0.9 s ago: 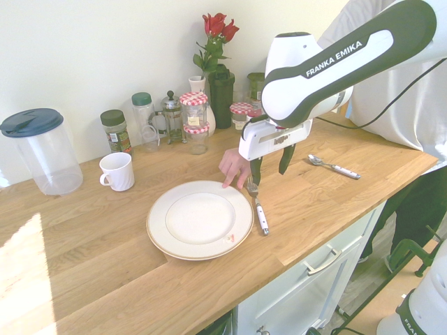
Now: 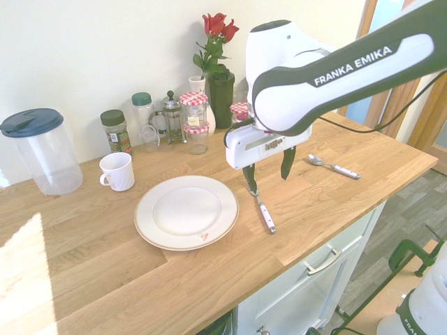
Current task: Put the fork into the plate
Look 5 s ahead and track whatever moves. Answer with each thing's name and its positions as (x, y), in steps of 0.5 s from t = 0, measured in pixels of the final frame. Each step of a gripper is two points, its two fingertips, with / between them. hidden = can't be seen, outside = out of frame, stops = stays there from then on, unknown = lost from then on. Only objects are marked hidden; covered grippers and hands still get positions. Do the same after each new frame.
white-handled fork: (261, 206) (261, 206) (261, 206) (261, 206) (261, 206) (261, 206) (259, 206) (259, 200) (258, 188) (219, 189) (193, 201)
gripper: (283, 173)/(256, 185) (290, 202)/(259, 213) (290, 197)/(258, 203) (281, 208)/(249, 210) (285, 204)/(253, 204) (276, 207)/(250, 207) (264, 209)/(254, 209) (262, 209)/(256, 208) (265, 188)/(261, 188) (221, 188)/(218, 188) (189, 212)/(185, 212)

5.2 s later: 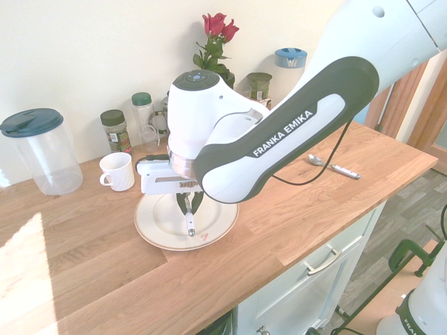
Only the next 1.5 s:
gripper: (190, 209)/(187, 210) (193, 213)/(189, 214) (194, 213)/(190, 213) (200, 210)/(185, 211)

